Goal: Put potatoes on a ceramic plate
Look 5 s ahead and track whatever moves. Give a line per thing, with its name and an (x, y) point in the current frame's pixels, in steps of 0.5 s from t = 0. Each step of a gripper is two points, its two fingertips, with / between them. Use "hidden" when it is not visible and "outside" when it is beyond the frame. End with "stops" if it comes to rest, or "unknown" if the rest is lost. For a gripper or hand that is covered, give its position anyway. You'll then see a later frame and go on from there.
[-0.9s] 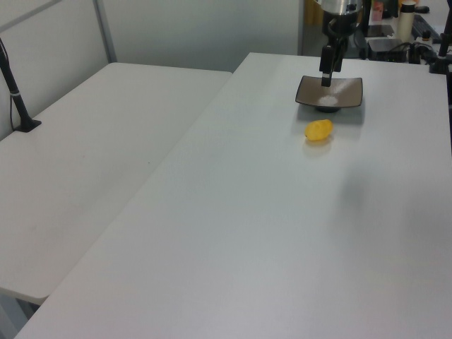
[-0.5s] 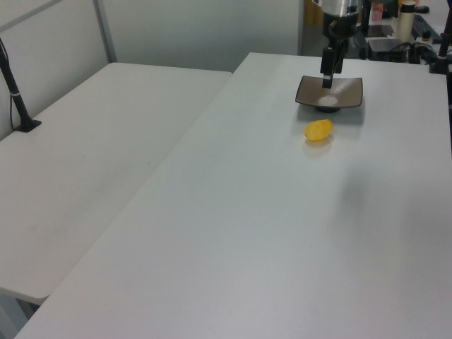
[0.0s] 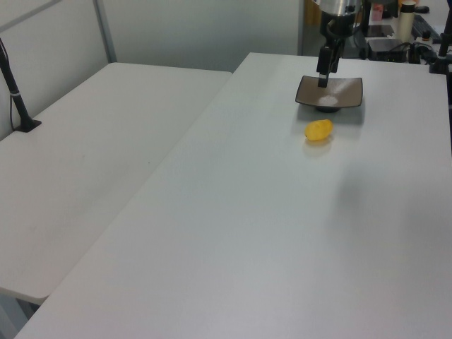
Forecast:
yellow potato: (319, 130) (319, 130) (319, 130) (319, 130) (319, 130) (319, 130) (319, 129) (316, 117) (318, 94) (325, 84) (328, 89)
gripper: (333, 74)/(323, 87) (321, 74)/(310, 88) (311, 85)/(308, 101) (310, 99)/(320, 116) (306, 109)/(320, 126) (308, 121)/(324, 137) (312, 127)/(324, 138) (310, 116)/(322, 128) (315, 91)/(323, 103) (323, 79)/(329, 93) (324, 72)/(331, 91)

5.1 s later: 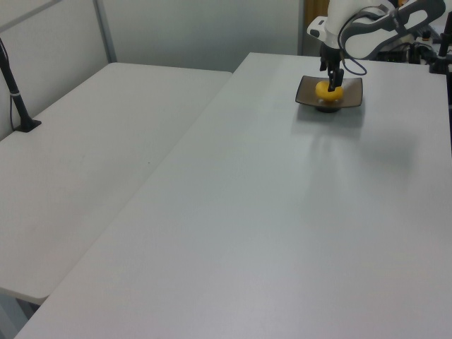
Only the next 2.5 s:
gripper: (323, 71)/(331, 90) (334, 62)/(337, 79) (345, 69)/(341, 80) (342, 74)/(335, 85) (342, 64)/(334, 78) (333, 59)/(323, 73)

